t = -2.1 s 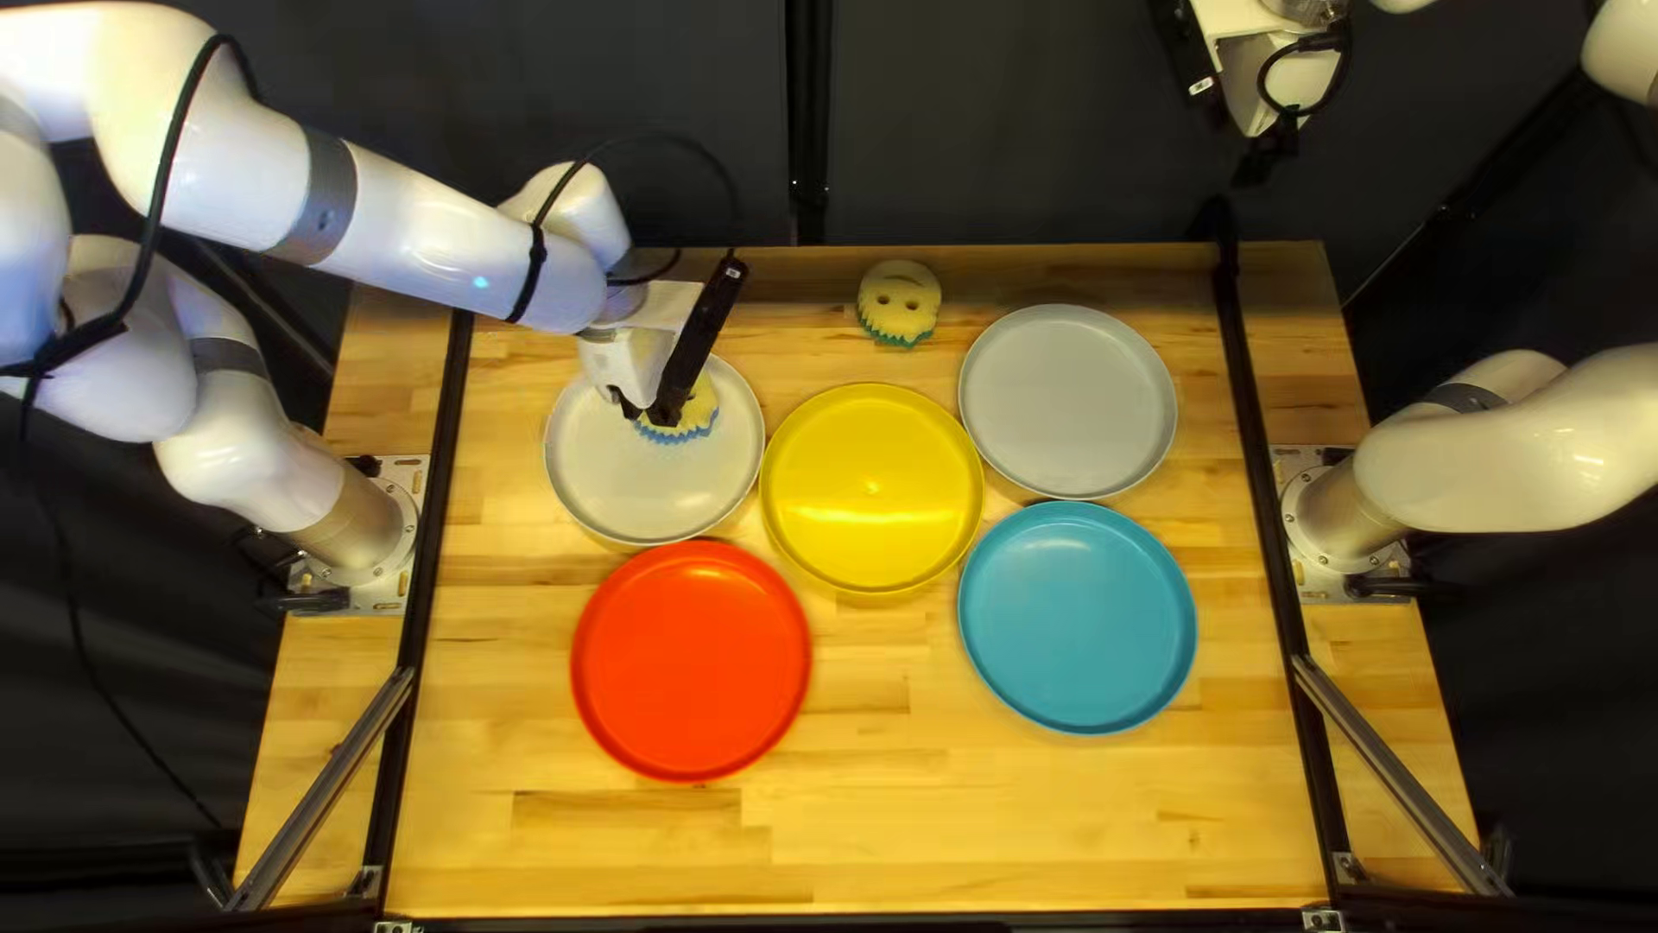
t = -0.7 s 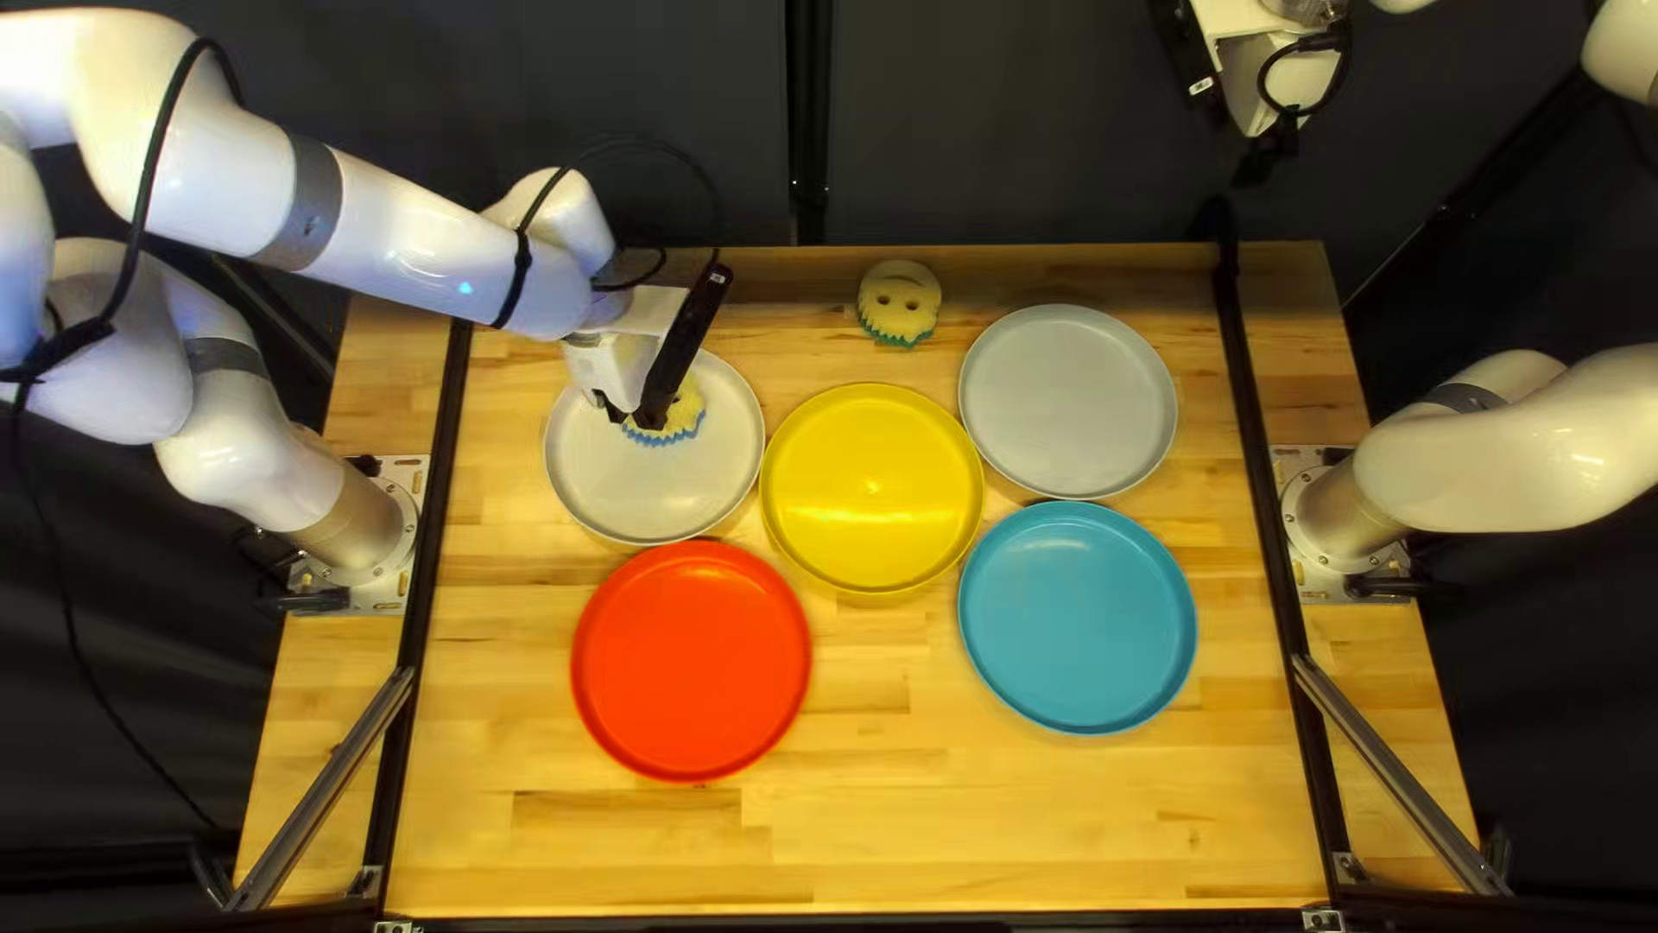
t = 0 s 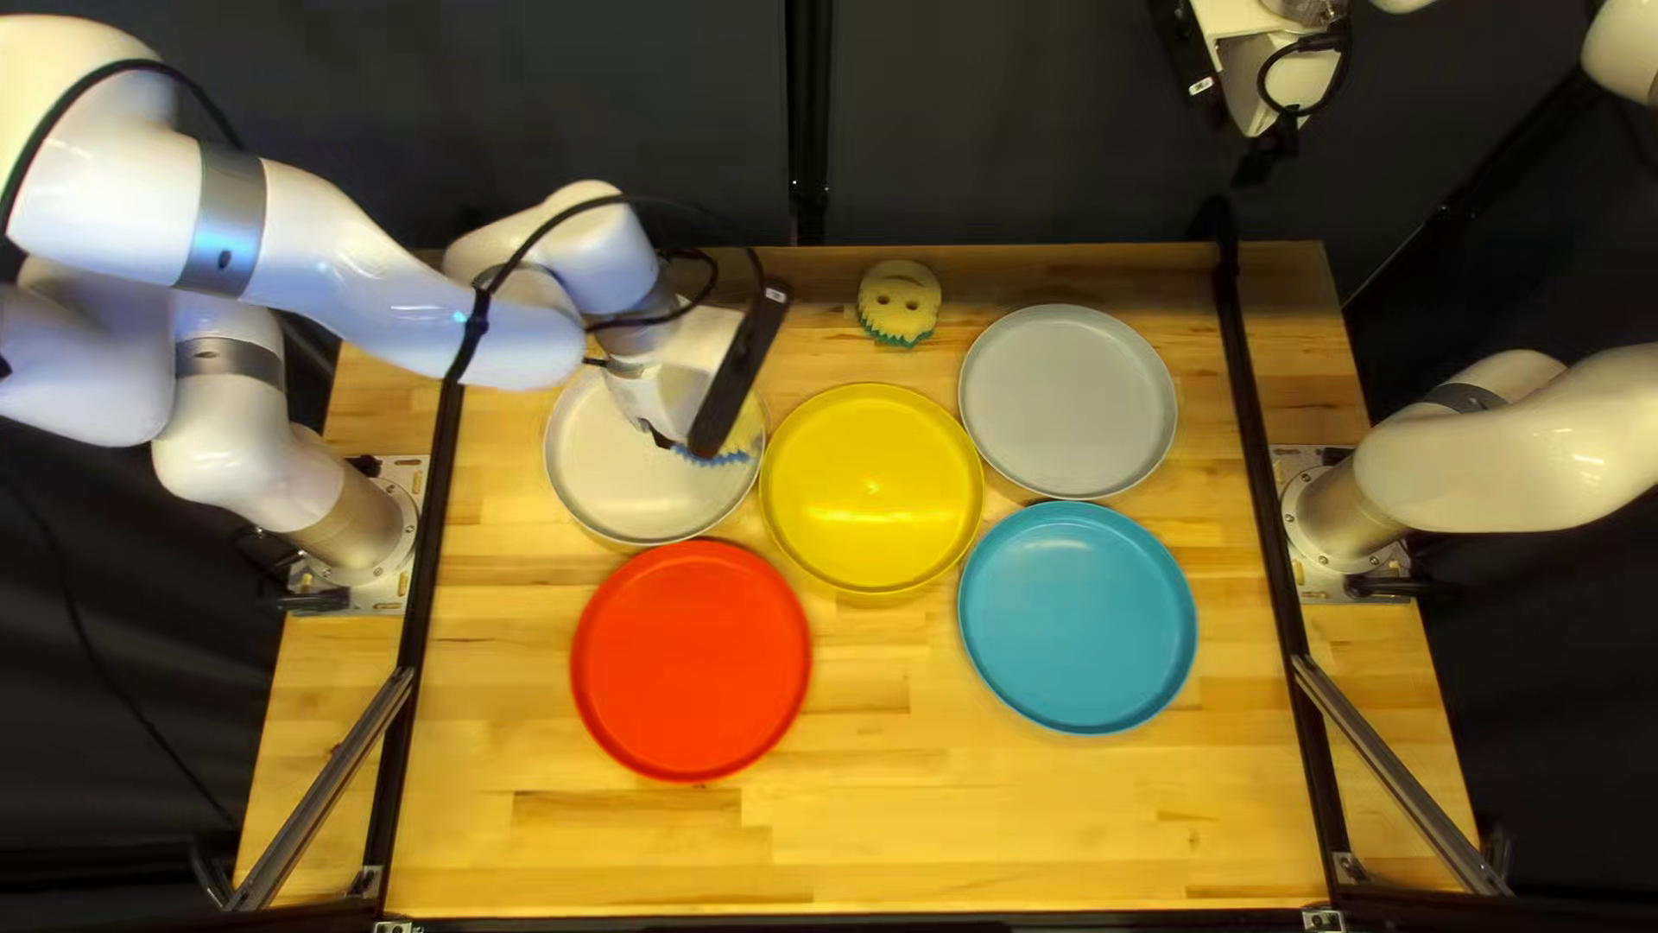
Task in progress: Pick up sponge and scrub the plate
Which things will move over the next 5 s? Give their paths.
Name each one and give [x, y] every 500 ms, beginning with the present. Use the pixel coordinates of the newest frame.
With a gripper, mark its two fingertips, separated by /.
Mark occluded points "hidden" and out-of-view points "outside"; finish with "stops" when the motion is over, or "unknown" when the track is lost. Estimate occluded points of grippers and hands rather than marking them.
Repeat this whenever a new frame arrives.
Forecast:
yellow smiley sponge: [720, 425] [807, 482] [816, 490] [829, 482] [842, 474] [851, 508] [854, 500] [852, 458] [858, 479] [858, 497] [862, 447]
robot's left gripper: [700, 437]/[700, 437] [786, 493]/[786, 493] [791, 504]/[791, 504] [830, 528]/[830, 528] [823, 490]/[823, 490] [829, 518]/[829, 518] [830, 520]/[830, 520] [833, 472]/[833, 472] [839, 516]/[839, 516] [836, 516]/[836, 516] [839, 458]/[839, 458]

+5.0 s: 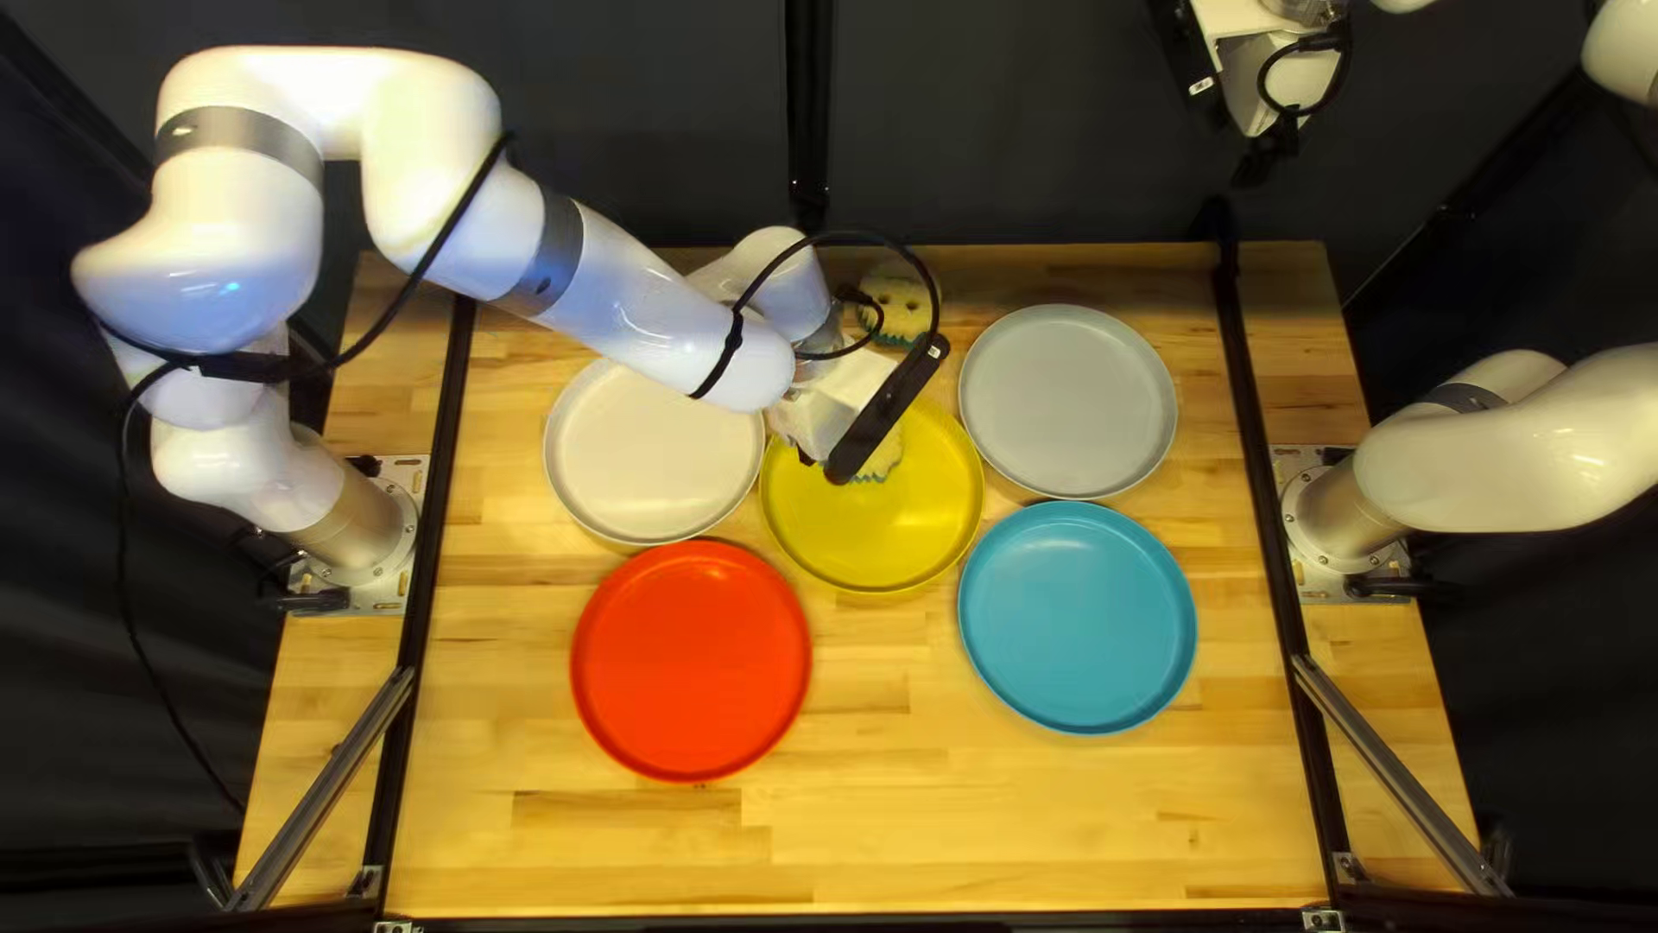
yellow smiley sponge: [863, 443] [862, 506] [866, 499] [890, 456] [868, 511] [896, 500] [901, 505] [903, 508] [906, 511] [886, 516] [869, 517]
robot's left gripper: [842, 461]/[842, 461] [838, 522]/[838, 522] [845, 506]/[845, 506] [870, 467]/[870, 467] [844, 524]/[844, 524] [879, 508]/[879, 508] [887, 512]/[887, 512] [814, 528]/[814, 528] [866, 516]/[866, 516] [863, 529]/[863, 529] [837, 532]/[837, 532]

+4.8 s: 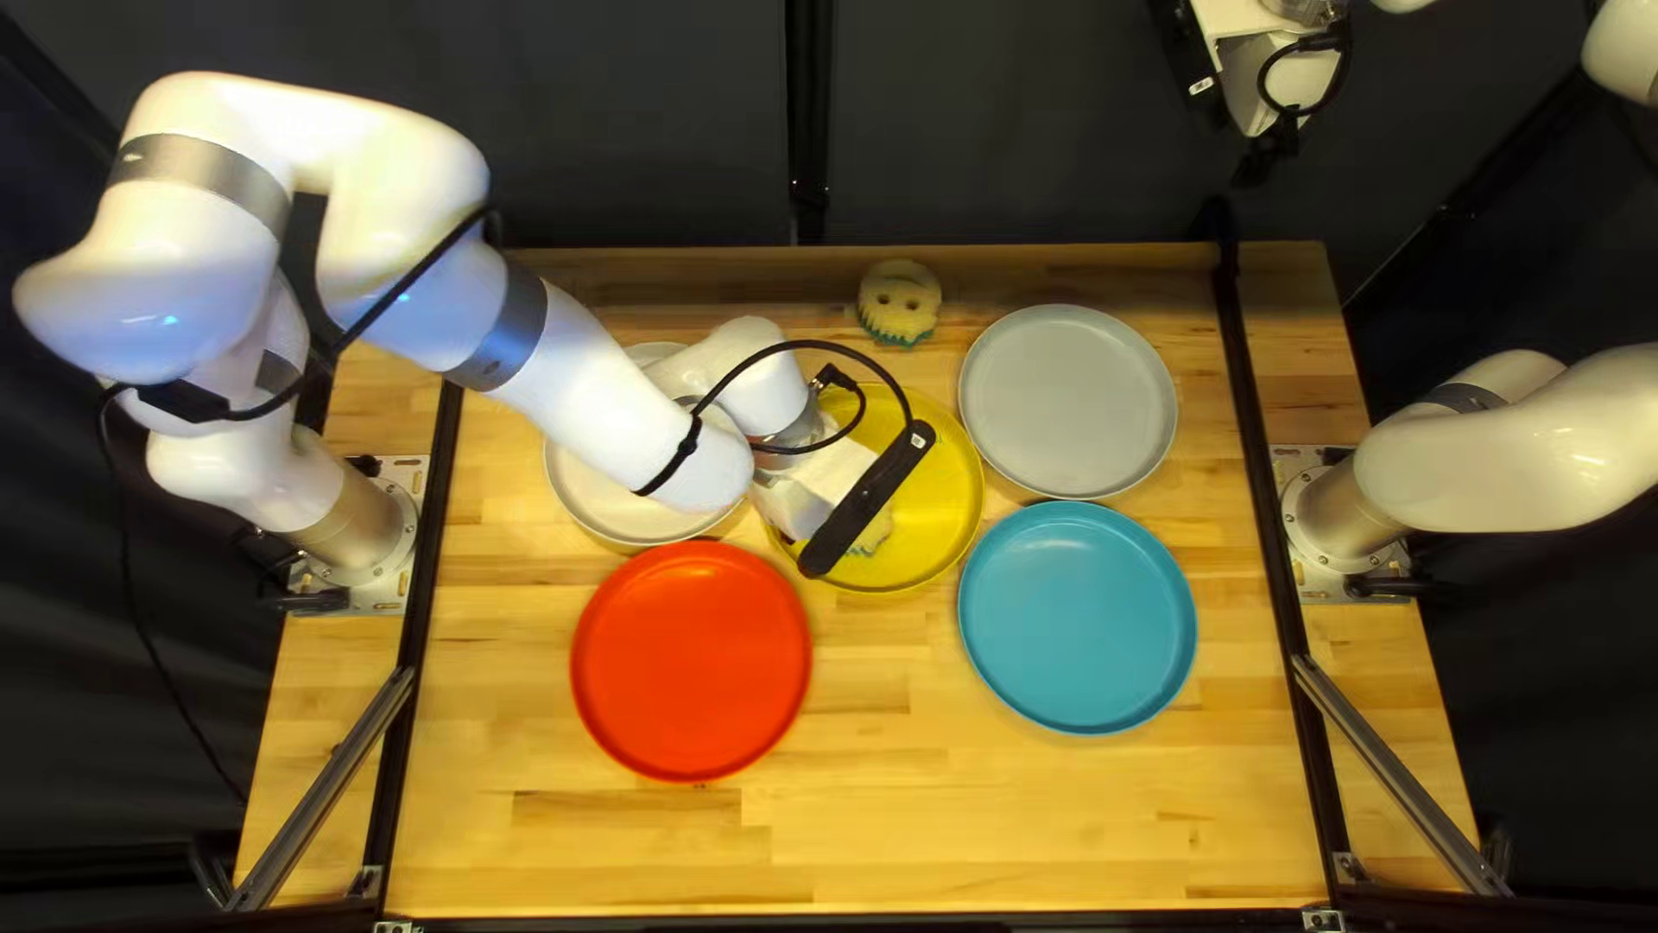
yellow smiley sponge: [850, 518] [897, 514] [875, 509] [839, 502] [863, 493] [870, 487] [869, 471] [873, 461] [859, 463] [870, 457] [886, 447]
robot's left gripper: [829, 532]/[829, 532] [877, 526]/[877, 526] [866, 525]/[866, 525] [801, 518]/[801, 518] [884, 502]/[884, 502] [848, 502]/[848, 502] [813, 494]/[813, 494] [876, 472]/[876, 472] [826, 478]/[826, 478] [849, 471]/[849, 471] [879, 462]/[879, 462]

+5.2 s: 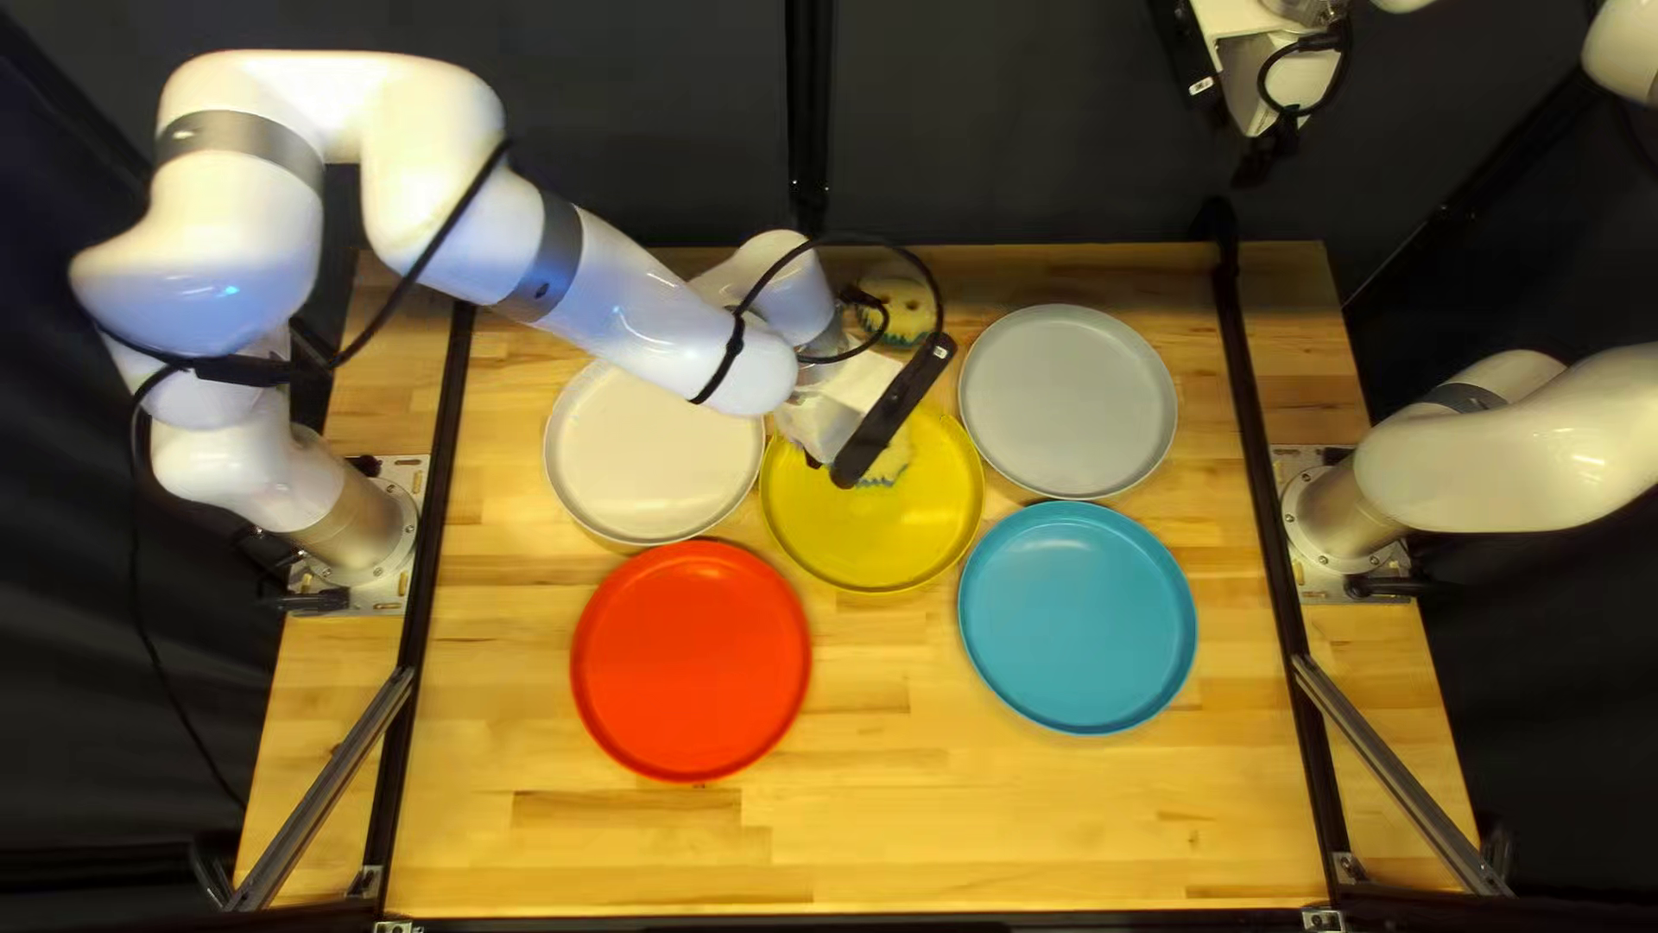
yellow smiley sponge: [870, 446] [881, 467] [892, 489] [901, 498] [909, 498] [917, 500] [908, 556] [900, 612] [891, 669] [886, 702] [881, 708]
robot's left gripper: [844, 461]/[844, 461] [843, 460]/[843, 460] [890, 490]/[890, 490] [821, 513]/[821, 513] [855, 510]/[855, 510] [894, 509]/[894, 509] [818, 528]/[818, 528] [832, 558]/[832, 558] [861, 681]/[861, 681] [886, 680]/[825, 750] [824, 529]/[768, 603]

